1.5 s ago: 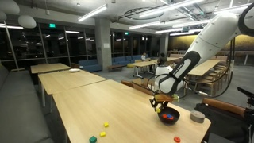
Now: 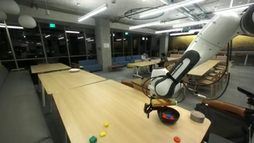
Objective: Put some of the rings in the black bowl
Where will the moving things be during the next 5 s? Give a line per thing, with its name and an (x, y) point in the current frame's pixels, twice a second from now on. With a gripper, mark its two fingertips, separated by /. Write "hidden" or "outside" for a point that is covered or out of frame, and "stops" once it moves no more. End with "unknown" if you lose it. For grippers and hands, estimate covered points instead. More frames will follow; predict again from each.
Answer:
gripper: (160, 117)/(149, 118) (150, 130)/(138, 136) (144, 140)/outside outside outside outside outside outside outside outside outside

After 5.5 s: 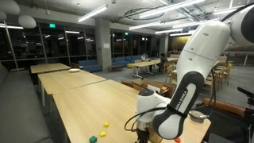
orange ring: hidden (153, 120) (158, 120) (164, 119) (170, 118) (170, 118) hidden hidden hidden hidden hidden
gripper: outside (153, 120)/(149, 123) (163, 108)/(159, 109) (169, 107)/(163, 108) (167, 110)/(157, 111) (157, 123)/(146, 127) (156, 138)/outside (160, 141)/outside (162, 141)/outside (158, 141)/outside (156, 141)/outside

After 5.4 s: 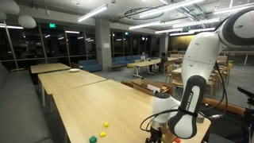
orange ring: hidden hidden hidden hidden hidden hidden hidden hidden (158, 130) (161, 122) (165, 115)
gripper: outside outside outside outside outside outside outside outside (159, 128)/(155, 131) (165, 112)/(161, 113) (169, 107)/(164, 108)

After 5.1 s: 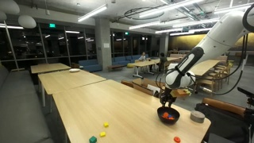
orange ring: (166, 114) (173, 118) (173, 118) (173, 118) (173, 118) (173, 118) hidden hidden hidden hidden hidden
gripper: (169, 107)/(164, 108) (168, 111)/(158, 111) (161, 122)/(149, 121) (157, 130)/(146, 133) (155, 137)/outside (154, 139)/outside outside outside outside outside outside

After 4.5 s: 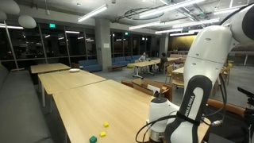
red ring: hidden hidden hidden hidden hidden hidden (161, 129) (161, 116) (160, 110) (159, 113) (159, 113)
gripper: outside outside outside outside outside outside (162, 128)/(157, 130) (165, 112)/(160, 112) (161, 109)/(156, 109) (162, 115)/(157, 113) (162, 114)/(157, 112)

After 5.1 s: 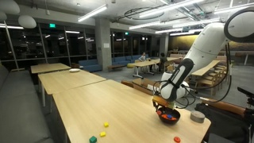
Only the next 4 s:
red ring: (159, 113) (162, 113) (164, 116) stops
gripper: (162, 114)/(157, 112) (166, 114)/(161, 112) (170, 116)/(163, 112) (169, 115)/(157, 110) (171, 108)/(158, 107) (180, 100)/(167, 104) (182, 97)/(175, 104) (178, 96)/(171, 103) (177, 96)/(170, 103)

